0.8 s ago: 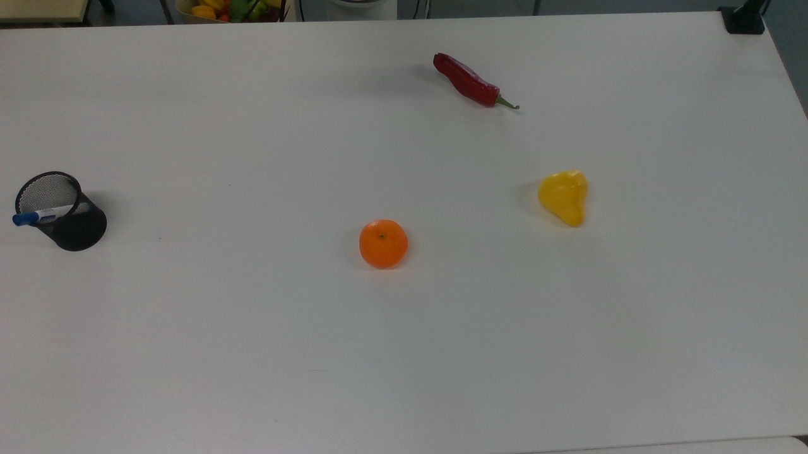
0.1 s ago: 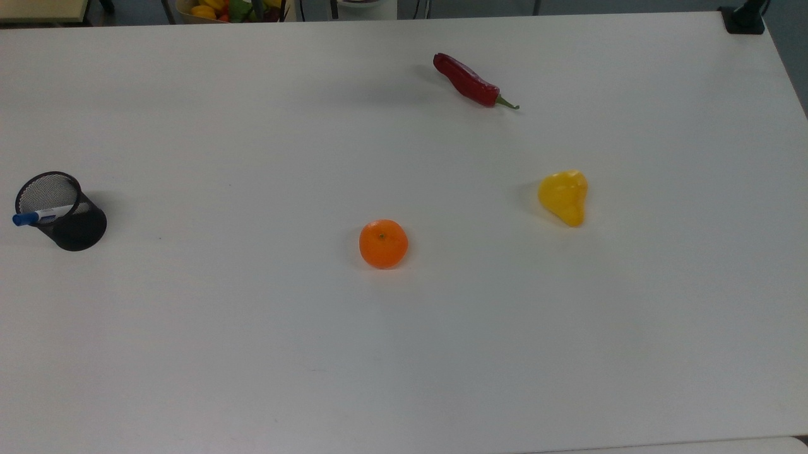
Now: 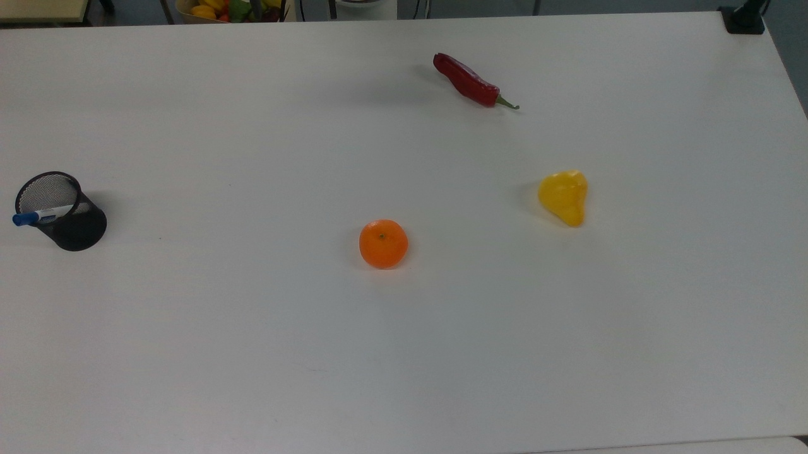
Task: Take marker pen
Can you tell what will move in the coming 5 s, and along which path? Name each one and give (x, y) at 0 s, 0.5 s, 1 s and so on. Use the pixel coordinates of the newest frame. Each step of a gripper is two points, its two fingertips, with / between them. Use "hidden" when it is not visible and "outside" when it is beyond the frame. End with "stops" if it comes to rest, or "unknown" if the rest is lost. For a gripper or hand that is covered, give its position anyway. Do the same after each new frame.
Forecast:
blue and white marker pen: (52, 213) (52, 213) (52, 213) (52, 213) (52, 213) (52, 213) (52, 214) (53, 214) (52, 214) (32, 205) (5, 166)
gripper: (262, 14)/(329, 12) (210, 11)/(279, 14) (125, 39)/(194, 50) (23, 89)/(84, 113) outside/(51, 180) outside/(28, 215) outside/(16, 225) outside/(26, 234) (9, 228)/(20, 235) outside/(7, 230) outside

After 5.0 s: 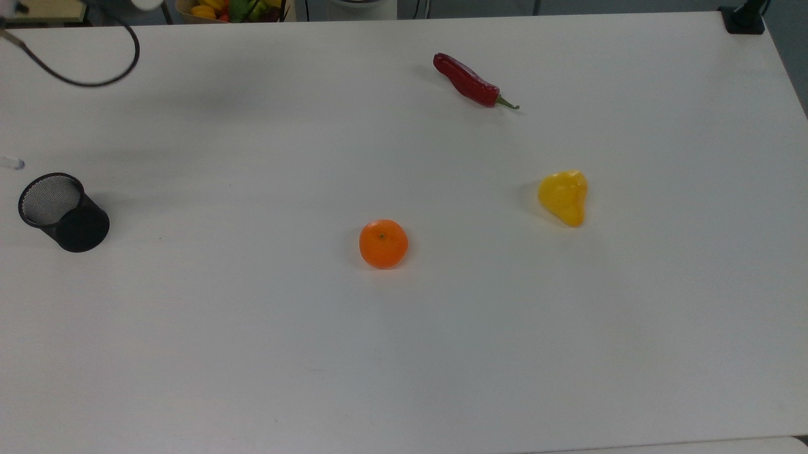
blue and white marker pen: (3, 160) (52, 76) (231, 16) (311, 53) (358, 96) (361, 130) (355, 148) (340, 158) (352, 156) stops
gripper: outside outside/(10, 66) (222, 37)/(234, 38) (331, 86)/(342, 85) (367, 144)/(376, 143) (362, 165)/(372, 164) (353, 187)/(362, 186) (332, 187)/(374, 184) (315, 173)/(371, 170) (278, 79)/(340, 77) outside

